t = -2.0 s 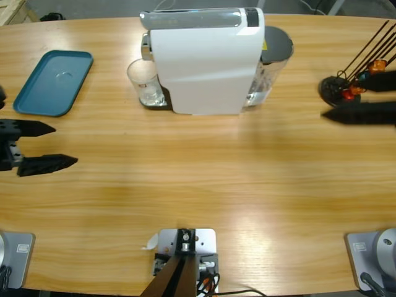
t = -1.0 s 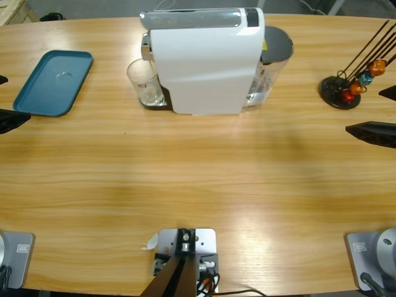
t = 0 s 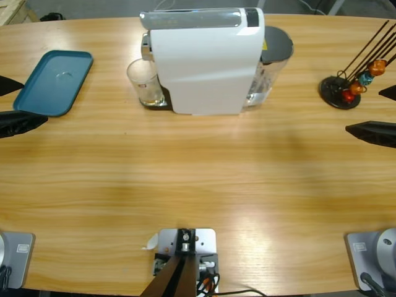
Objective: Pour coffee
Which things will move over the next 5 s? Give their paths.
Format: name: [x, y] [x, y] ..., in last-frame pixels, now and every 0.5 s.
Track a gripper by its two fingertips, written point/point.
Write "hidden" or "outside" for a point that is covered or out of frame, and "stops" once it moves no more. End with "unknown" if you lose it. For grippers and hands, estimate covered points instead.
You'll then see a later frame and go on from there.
robot's left gripper: outside/[13, 113] outside/[13, 113] outside/[17, 114] outside/[17, 114] outside/[17, 114] outside/[17, 114] outside/[17, 115] outside/[16, 112] outside/[18, 99] [6, 65]/[30, 89] [11, 65]/[34, 89]

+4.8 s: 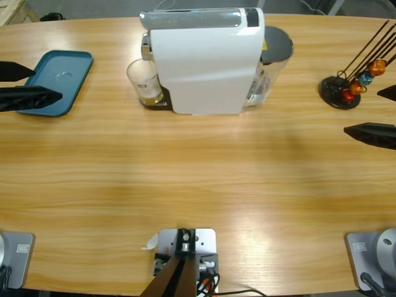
robot's left gripper: [11, 64]/[34, 88] [12, 65]/[35, 89] [12, 65]/[35, 89] [13, 65]/[35, 89] [31, 73]/[54, 98] [72, 56]/[86, 90] [101, 61]/[112, 90] [112, 60]/[123, 87] [125, 52]/[135, 80] [134, 54]/[144, 82] [140, 60]/[144, 73]
robot's right gripper: [361, 129]/[393, 93] [360, 129]/[392, 93] [360, 130]/[392, 94] [359, 130]/[391, 94] [358, 130]/[390, 94] [352, 130]/[384, 94] [331, 133]/[361, 98] [320, 139]/[349, 104] [314, 138]/[343, 103] stops

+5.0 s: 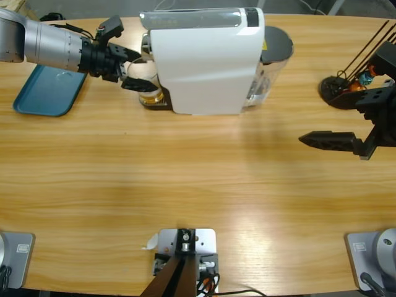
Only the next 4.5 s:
clear glass cup: [146, 82] [117, 75] [88, 67] [53, 66] [43, 69] [46, 71] stops
robot's left gripper: [140, 60]/[144, 73] [142, 66]/[142, 66] [111, 58]/[111, 58] [19, 62]/[19, 62] [32, 58]/[32, 58] [20, 60]/[49, 64] outside/[4, 68] outside outside outside
robot's right gripper: [313, 138]/[340, 104] [312, 139]/[340, 104] [311, 138]/[338, 103] [308, 144]/[334, 108] [306, 143]/[332, 107] [307, 144]/[333, 107] [326, 140]/[356, 102] [356, 127]/[395, 90] [351, 128]/[389, 92] [351, 123]/[386, 90]

